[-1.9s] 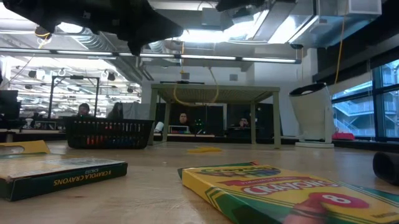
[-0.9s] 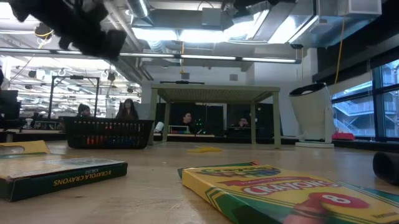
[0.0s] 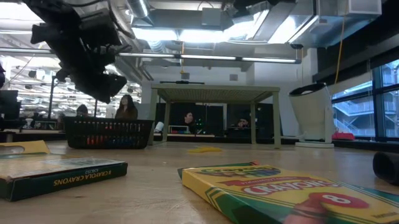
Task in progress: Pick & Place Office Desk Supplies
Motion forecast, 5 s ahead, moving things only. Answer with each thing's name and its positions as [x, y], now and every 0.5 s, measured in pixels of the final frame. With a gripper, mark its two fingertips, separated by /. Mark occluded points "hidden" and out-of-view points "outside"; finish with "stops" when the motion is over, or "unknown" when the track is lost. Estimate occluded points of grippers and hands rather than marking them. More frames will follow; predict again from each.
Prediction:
yellow cable: [205, 149] [205, 149] [205, 149] [205, 149] [205, 149] [205, 150] [205, 150] [205, 149] [206, 147] [208, 125] [207, 97]
robot's left gripper: [106, 101]/[109, 102] [102, 106]/[109, 108] [118, 91]/[125, 91] [130, 88]/[134, 88] [131, 88]/[132, 85] [131, 88]/[132, 85] [131, 88]/[132, 85] [131, 88]/[132, 85] [131, 88]/[132, 85] [131, 88]/[132, 85] [150, 67]/[151, 61]
robot's right gripper: outside/[236, 8] [235, 13]/[236, 25] [235, 82]/[234, 85] [224, 105]/[222, 105] [220, 133]/[220, 130] [220, 141]/[218, 139] [211, 154]/[210, 152] [213, 157]/[212, 155] [210, 154]/[210, 154] [204, 113]/[204, 113] [202, 72]/[202, 72]

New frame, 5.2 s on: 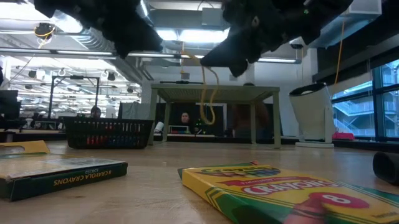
yellow cable: [206, 88] [203, 82] [200, 78] [199, 77] [200, 77] [201, 81] [189, 87] [174, 93] [140, 72] [114, 72] [100, 96]
robot's left gripper: [162, 48]/[161, 41] [181, 31]/[180, 19] [186, 52]/[189, 43] [190, 37]/[190, 37] [190, 38]/[191, 36] [181, 59]/[184, 57] [185, 53]/[185, 53] [185, 52]/[185, 52] [150, 25]/[150, 25] [122, 33]/[122, 33] [114, 80]/[114, 80]
robot's right gripper: [201, 64]/[201, 64] [199, 58]/[199, 58] [196, 55]/[196, 55] [196, 55]/[196, 55] [196, 55]/[196, 55] [196, 55]/[196, 55] [196, 55]/[196, 55] [197, 52]/[198, 56] [234, 42]/[232, 57] [239, 37]/[235, 52] [242, 36]/[237, 51]

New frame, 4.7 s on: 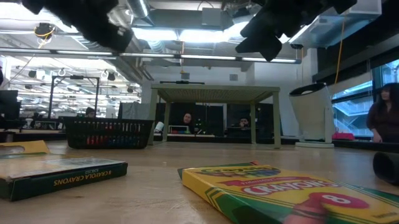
yellow cable: [108, 81] [94, 105] [91, 114] hidden hidden hidden hidden hidden hidden hidden hidden
black cylindrical object: [388, 168] [388, 168] [388, 168] [388, 168] [388, 168] [389, 168] [390, 169] [381, 159] [371, 147] [337, 115] [266, 53]
robot's left gripper: [120, 45]/[120, 45] [99, 93]/[99, 93] [92, 98]/[95, 99] [90, 94]/[97, 97] [90, 106]/[97, 107] [105, 103]/[111, 103] [119, 93]/[124, 90] [119, 92]/[124, 90] [123, 90]/[127, 87] [148, 61]/[150, 57] [166, 43]/[166, 35]
robot's right gripper: [241, 36]/[237, 51] [242, 36]/[237, 51] [242, 36]/[237, 51] [250, 47]/[244, 61] [250, 47]/[244, 61] [308, 97]/[296, 110] outside/[374, 175] outside/[367, 175] outside/[391, 183] [309, 117]/[308, 117] [216, 16]/[216, 17]

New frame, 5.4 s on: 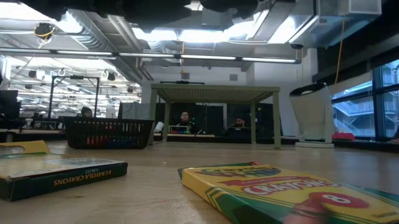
black cylindrical object: [210, 3] hidden hidden hidden [209, 5] [186, 38] [141, 68] [111, 90] [106, 109] hidden hidden
robot's left gripper: [190, 10]/outside outside outside outside outside [191, 39]/[191, 39] [143, 75]/[143, 75] [111, 95]/[111, 95] [101, 113]/[106, 116] [92, 97]/[98, 100] [95, 99]/[101, 101]
robot's right gripper: [205, 6]/[205, 7] [202, 1]/[202, 2] outside outside outside [238, 23]/[233, 41] [261, 28]/[251, 45] [280, 41]/[271, 58] [303, 40]/[290, 59] [333, 36]/[316, 60] outside

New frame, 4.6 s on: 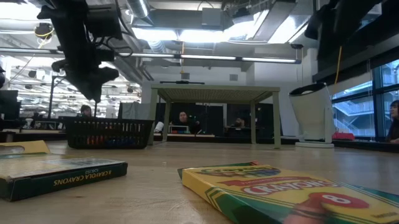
small black object: hidden hidden hidden hidden hidden [295, 79] [202, 18] [185, 3] [182, 2] [182, 2] [175, 16]
robot's left gripper: [91, 99]/[98, 102] [95, 99]/[101, 101] [96, 97]/[102, 99] [99, 96]/[105, 98] [113, 92]/[119, 92] [163, 33]/[162, 29] [169, 6]/outside outside outside outside outside
robot's right gripper: [341, 34]/[322, 59] outside outside outside outside [250, 74]/[249, 74] [185, 11]/[185, 12] outside outside outside outside

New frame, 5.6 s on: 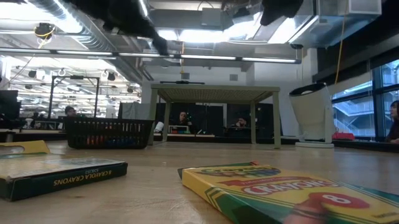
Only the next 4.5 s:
robot's left gripper: [160, 38]/[160, 38] [115, 85]/[115, 85] [103, 100]/[105, 100] [100, 101]/[106, 104] [128, 90]/[134, 91] [133, 84]/[137, 84] [139, 75]/[143, 76] [140, 74]/[145, 75] [138, 83]/[140, 82] [136, 77]/[136, 74]
robot's right gripper: [269, 3]/[262, 25] outside/[266, 20] outside/[266, 20] [298, 7]/[289, 32] outside/[392, 74] outside outside outside outside outside

